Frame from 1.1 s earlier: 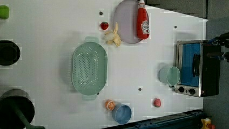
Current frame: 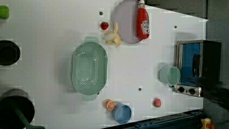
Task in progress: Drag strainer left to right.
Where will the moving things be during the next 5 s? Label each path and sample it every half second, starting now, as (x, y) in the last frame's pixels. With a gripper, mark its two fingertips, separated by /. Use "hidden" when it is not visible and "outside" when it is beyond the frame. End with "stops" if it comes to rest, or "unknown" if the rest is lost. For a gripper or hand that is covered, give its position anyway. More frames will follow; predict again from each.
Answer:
green oval strainer: (90, 68) (90, 68) (90, 68) (91, 69) (97, 70) (103, 72) (111, 72) (122, 69) (132, 67) (143, 66) (148, 67)
black robot gripper: (187, 79)/(196, 94) (121, 79)/(134, 94) (101, 74)/(110, 92) (93, 68)/(99, 85) (100, 67)/(104, 84) (106, 66)/(110, 83) (114, 66)/(117, 82) (124, 62)/(125, 78) (134, 60)/(135, 75) (142, 61)/(143, 75) (148, 62)/(150, 76)

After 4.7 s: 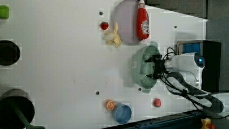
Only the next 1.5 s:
green oval strainer: (147, 67) (150, 67) (152, 68) (155, 68)
black robot gripper: (145, 61)/(146, 75) (150, 62)/(153, 76) (155, 63)/(160, 77) (159, 63)/(166, 77)

